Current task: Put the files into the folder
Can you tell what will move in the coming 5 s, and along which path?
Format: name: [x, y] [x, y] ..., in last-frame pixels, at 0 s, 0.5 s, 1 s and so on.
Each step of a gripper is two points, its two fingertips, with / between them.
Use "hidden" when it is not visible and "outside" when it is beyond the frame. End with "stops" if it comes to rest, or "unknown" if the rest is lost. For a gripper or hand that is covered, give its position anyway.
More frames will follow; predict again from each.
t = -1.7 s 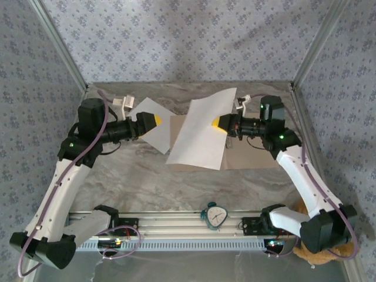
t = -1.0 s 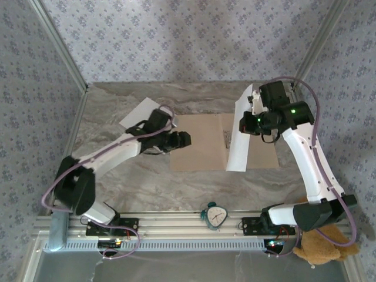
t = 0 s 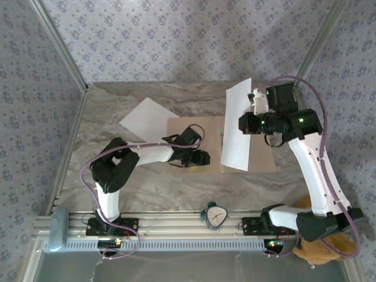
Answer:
white paper sheet: [237, 126] [225, 126] [211, 130] [206, 130] [206, 128] [206, 128] [205, 130] [202, 135] [199, 137] [196, 137] [194, 139]
brown folder with metal clip: [220, 145] [214, 149] stops
robot's left gripper: [197, 164]/[208, 163] [188, 172]/[199, 170] [164, 161]/[175, 157] [158, 171]/[170, 166] [159, 171]/[171, 166] [160, 170]/[171, 165] [160, 170]/[172, 165] [159, 171]/[171, 165] stops
robot's right gripper: [240, 124]/[240, 124] [228, 124]/[228, 124] [217, 127]/[217, 127] [211, 129]/[212, 129] [211, 128]/[211, 128] [212, 127]/[213, 127] [211, 130]/[211, 130] [208, 135]/[208, 135] [205, 133]/[205, 133] [203, 135]/[204, 135] [200, 138]/[200, 138]

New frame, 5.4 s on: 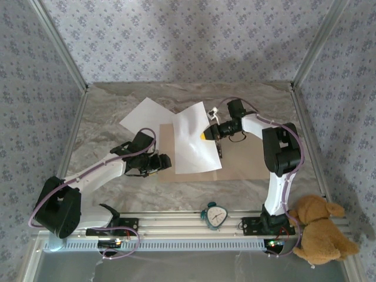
white paper sheet: [194, 139] [199, 137] [194, 139] [190, 141] [188, 143] [186, 145] [185, 148] stops
robot's right gripper: [201, 137]/[201, 137] [206, 135]/[206, 135] [202, 141]/[202, 141] [197, 139]/[197, 139] [196, 142]/[196, 142] [194, 143]/[194, 143] [194, 146]/[195, 147] [193, 140]/[196, 140] [194, 139]/[197, 140] [196, 141]/[199, 141] [197, 140]/[198, 140]

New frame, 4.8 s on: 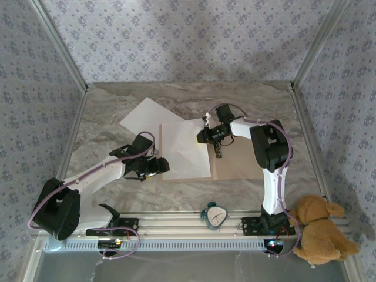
robot's right gripper: [197, 141]/[199, 141] [196, 140]/[199, 140] [195, 135]/[199, 136] [197, 135]/[200, 136] [199, 136]/[200, 136] [200, 139]/[200, 139] [199, 137]/[199, 137] [199, 134]/[199, 134] [196, 136]/[196, 136] [195, 138]/[195, 138] [194, 138]/[200, 140]

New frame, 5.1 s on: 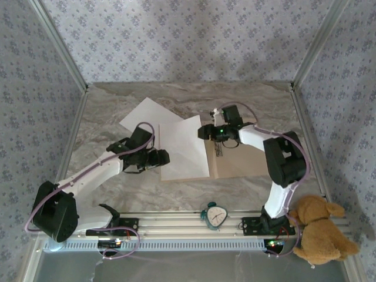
robot's left gripper: [153, 165]/[167, 161] [168, 141]/[184, 141] [180, 144]/[196, 148] [180, 148]/[196, 152] [181, 148]/[196, 154] [179, 148]/[195, 153] [177, 147]/[193, 152] [177, 148]/[194, 153] [171, 145]/[189, 150] [171, 148]/[189, 151] [171, 150]/[189, 152]
robot's right gripper: [198, 135]/[204, 136] [219, 146]/[227, 148] [222, 157]/[229, 159] stops

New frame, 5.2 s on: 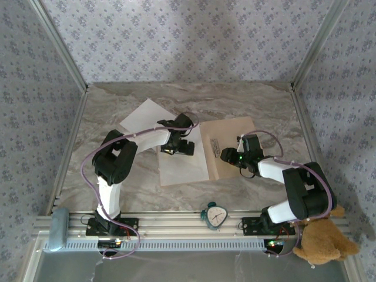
robot's left gripper: [170, 151]/[189, 153] [169, 152]/[187, 153] [168, 153]/[186, 154] [168, 148]/[187, 149] [168, 143]/[187, 147] [170, 147]/[189, 151] [171, 149]/[190, 152] [170, 149]/[188, 152] stops

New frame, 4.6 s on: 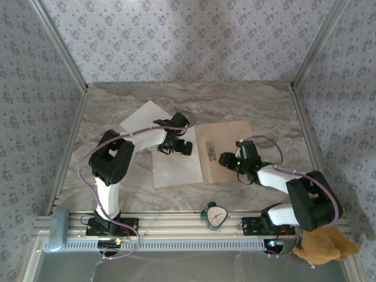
robot's left gripper: [168, 150]/[187, 152] [167, 150]/[185, 153] [167, 142]/[187, 145] [181, 144]/[197, 146] [198, 152]/[208, 153] [202, 159]/[207, 159] [202, 162]/[206, 162] [206, 160]/[208, 160] [202, 160]/[207, 161] stops
robot's right gripper: [221, 159]/[228, 162] [219, 159]/[227, 163] [213, 162]/[220, 165] [222, 153]/[229, 156] [220, 149]/[227, 152] [227, 153]/[232, 157] stops

